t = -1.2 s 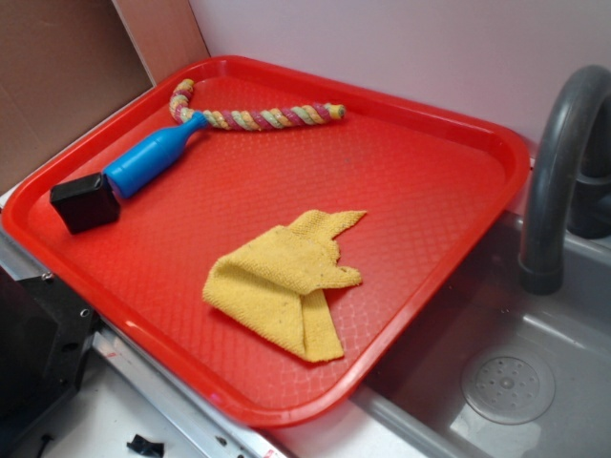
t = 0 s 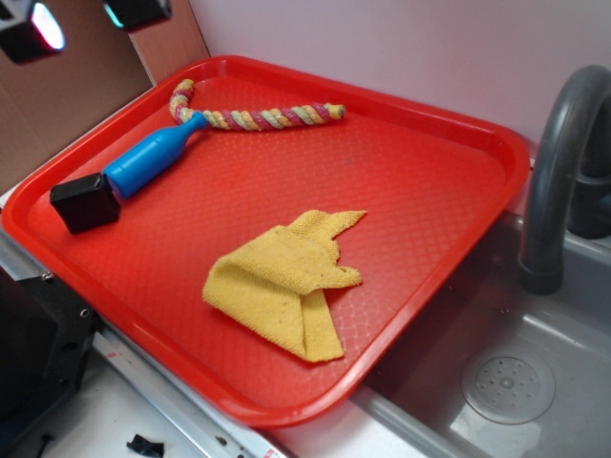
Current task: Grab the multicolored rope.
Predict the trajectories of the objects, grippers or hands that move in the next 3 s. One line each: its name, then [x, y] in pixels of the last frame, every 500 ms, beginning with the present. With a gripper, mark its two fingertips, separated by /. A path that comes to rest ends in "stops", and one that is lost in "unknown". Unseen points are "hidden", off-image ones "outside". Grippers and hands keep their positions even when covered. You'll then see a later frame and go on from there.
multicolored rope: [243, 117] [243, 117] [243, 117] [243, 117] [248, 111] [260, 96] [271, 81]
robot's right gripper: [32, 47]/[117, 19] [102, 70]/[160, 20] [150, 113]/[176, 72] [197, 144]/[216, 109] [227, 141]/[246, 109] [234, 135]/[246, 120] [230, 76]/[254, 64]

